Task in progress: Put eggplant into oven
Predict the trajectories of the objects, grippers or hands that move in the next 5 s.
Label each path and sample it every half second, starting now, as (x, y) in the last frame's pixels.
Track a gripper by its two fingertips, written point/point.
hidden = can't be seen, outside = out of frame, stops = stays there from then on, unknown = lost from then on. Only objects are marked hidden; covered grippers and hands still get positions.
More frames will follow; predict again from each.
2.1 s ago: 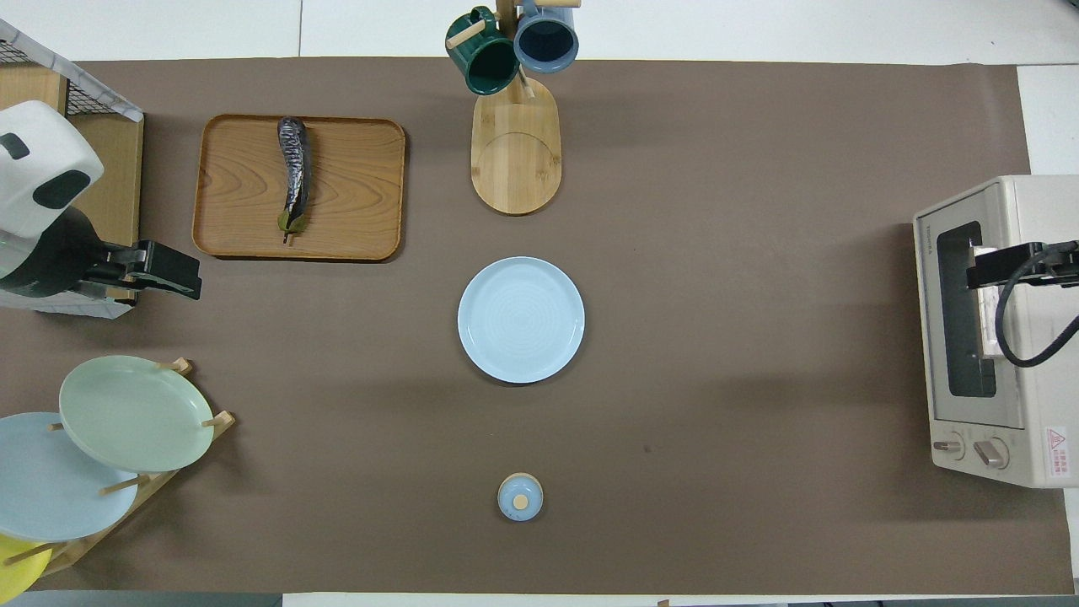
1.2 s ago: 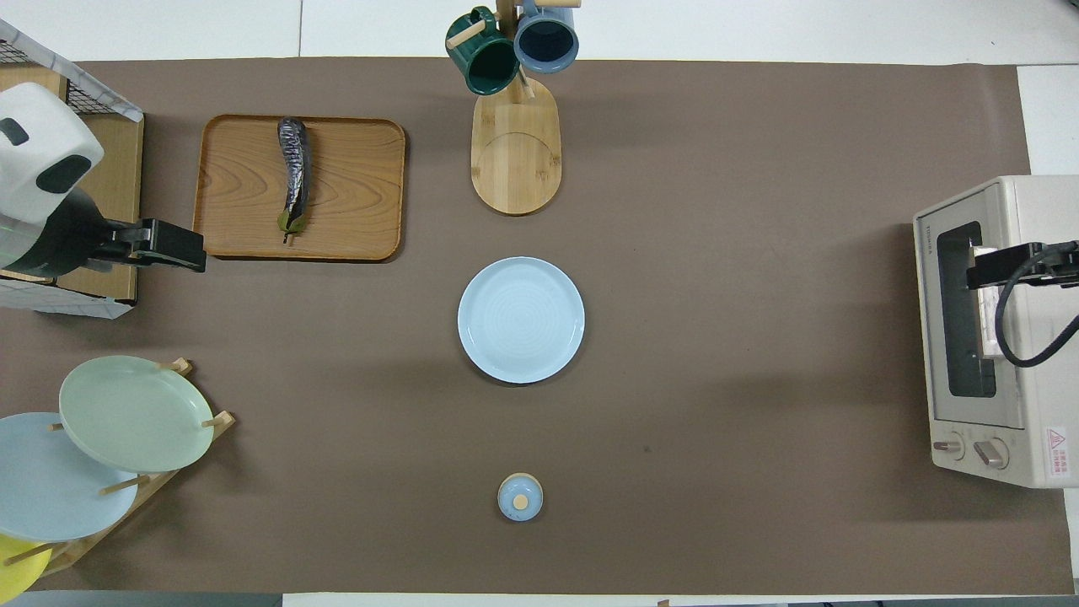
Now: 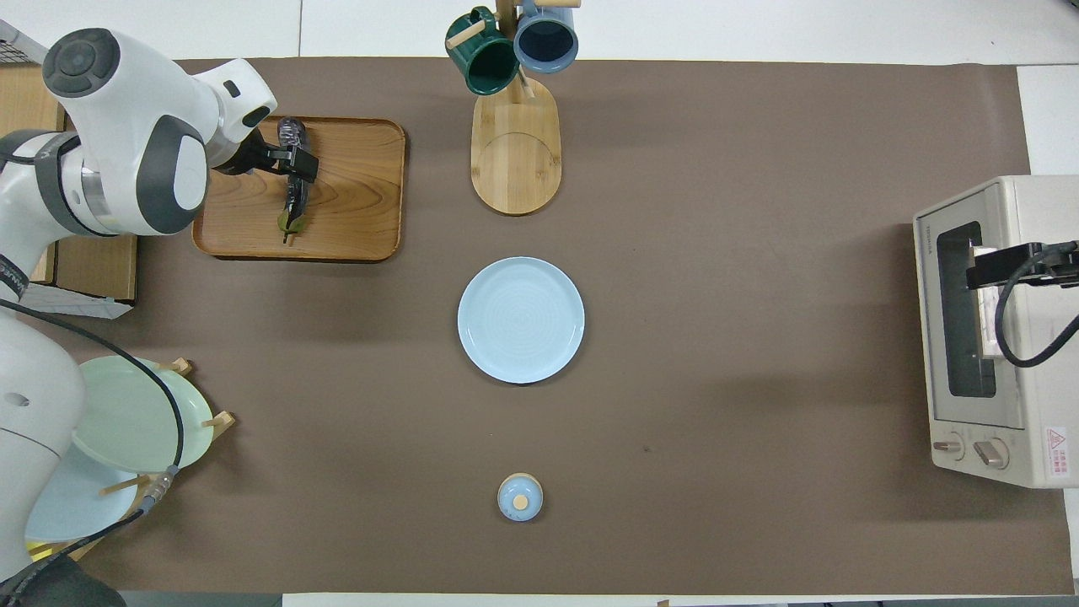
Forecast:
purple eggplant: (293, 175) (293, 175) (293, 175) (293, 175) (292, 177) (355, 233) (488, 304) (539, 329) stops
toaster oven door with glass window: (968, 309) (968, 309) (968, 309) (968, 309) (968, 309) (968, 309) (968, 309) (963, 309) (955, 309) (908, 312) (877, 316)
robot's left gripper: (307, 172)/(250, 165) (310, 176)/(254, 166) (319, 188)/(264, 178) (304, 185)/(285, 182) (300, 183)/(284, 182) (380, 249)/(360, 250) (527, 325)/(509, 326) (543, 339)/(526, 341) (534, 330)/(511, 332) (516, 311)/(454, 316) (341, 247)/(271, 248)
robot's right gripper: (1066, 277)/(978, 278) (1065, 277)/(977, 278) (1065, 277)/(977, 278) (1063, 278)/(975, 279) (1077, 280)/(991, 280) (993, 282)/(948, 285) (975, 294)/(974, 294) (989, 300)/(988, 301) (981, 305)/(980, 305) (837, 287)/(837, 287) (804, 292)/(804, 292)

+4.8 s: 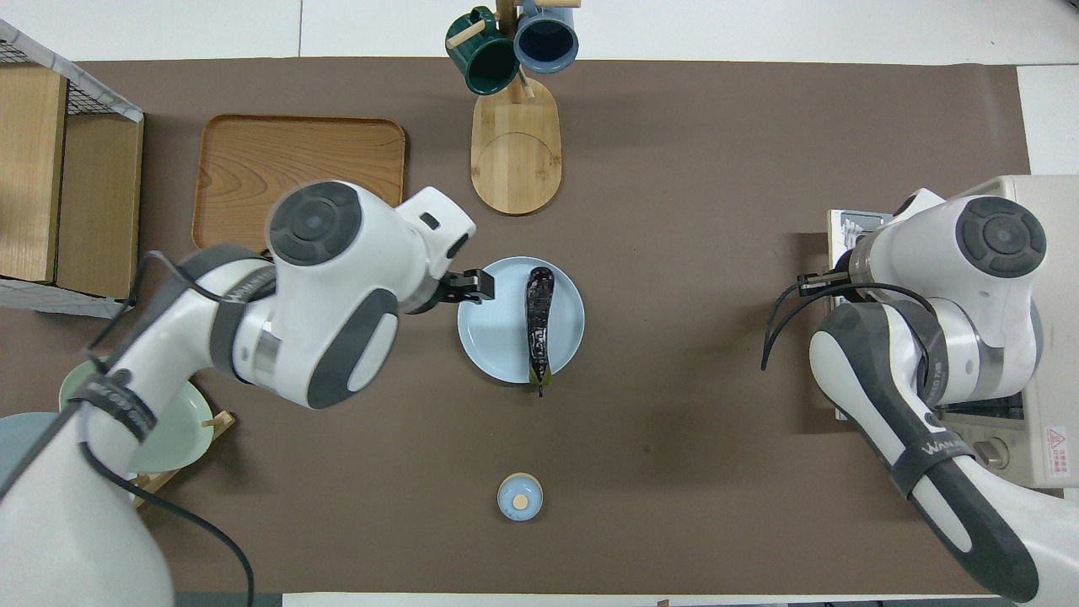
purple eggplant: (539, 325) (539, 325) (539, 325) (539, 325) (540, 325) (551, 319) (617, 280) (747, 241) hidden hidden hidden
light blue plate: (521, 319) (521, 319) (521, 319) (521, 319) (522, 318) (534, 314) (604, 281) (742, 246) hidden hidden hidden
robot's left gripper: (426, 273)/(359, 276) (256, 241)/(183, 242) (204, 280)/(119, 278) (202, 287)/(117, 286) (196, 280)/(110, 284) (185, 272)/(97, 280) stops
robot's right gripper: (814, 291)/(814, 291) (738, 286)/(737, 286) (502, 311)/(501, 311) (449, 298)/(428, 298) (470, 306)/(450, 309) (473, 317)/(468, 317) (543, 292)/(541, 292) (729, 255)/(727, 255) (837, 292)/(835, 292) (868, 311)/(865, 311) (913, 315)/(910, 315)

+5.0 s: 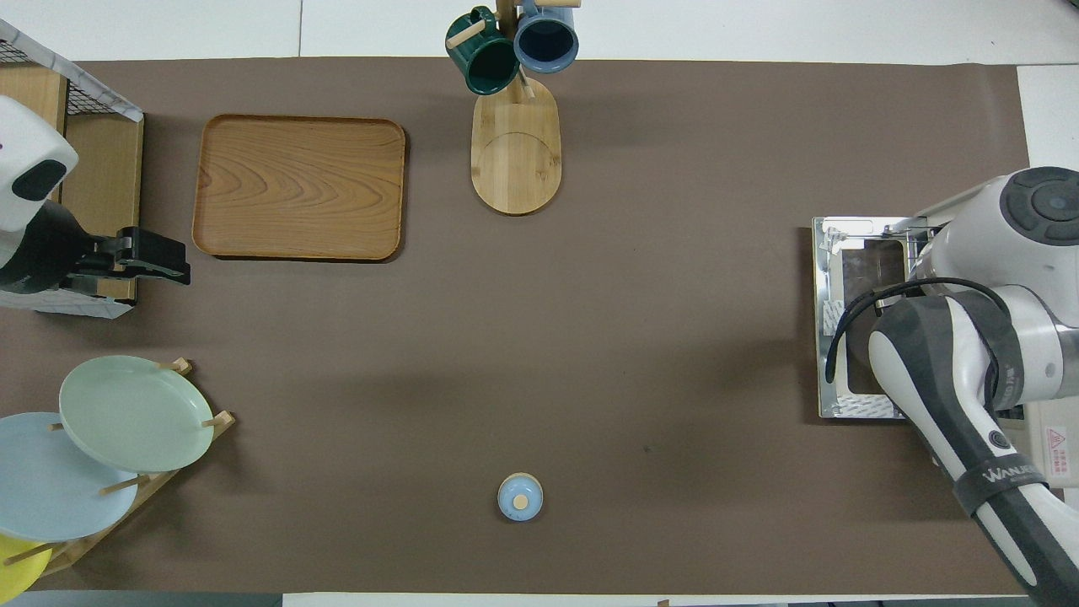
toaster oven door with glass window: (873, 317) (873, 317) (873, 317) (873, 317) (873, 317) (877, 315) (922, 311) (960, 309) stops
robot's right gripper: (913, 315)/(907, 316) (913, 299)/(878, 303) (813, 291)/(812, 291) (797, 314)/(796, 314) (807, 325)/(807, 325) (824, 323)/(823, 323) (919, 314)/(915, 314) (992, 312)/(985, 313) (1029, 283)/(1016, 285) (1019, 277)/(966, 288) (1036, 276)/(952, 292)

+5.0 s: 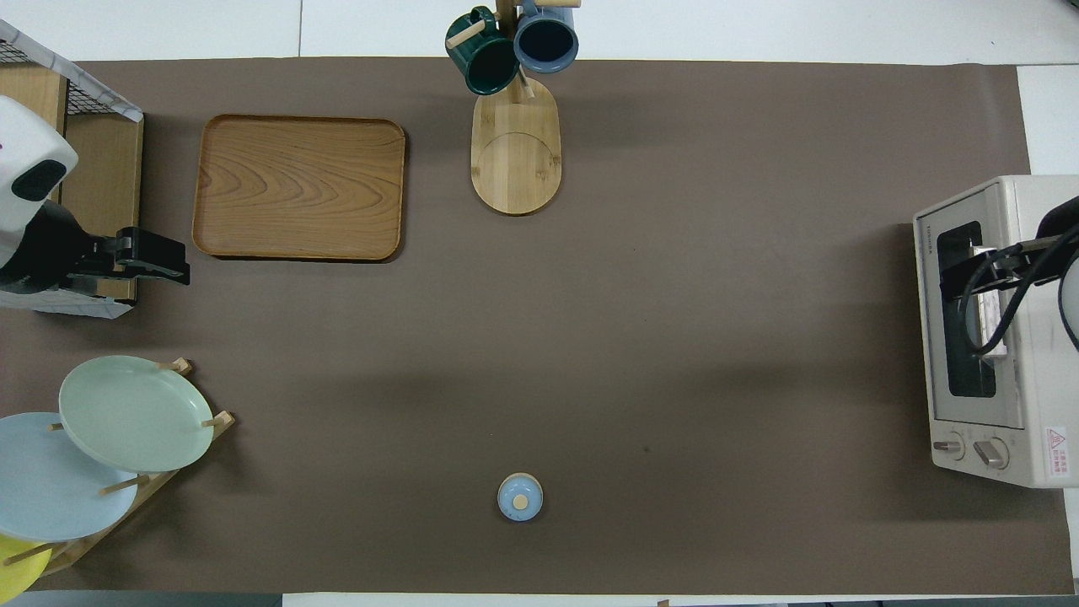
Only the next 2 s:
robot's right gripper: (1037, 276)/(953, 292) (1035, 278)/(951, 290) (1045, 281)/(960, 291) (1055, 276)/(968, 287) (1069, 276)/(980, 287)

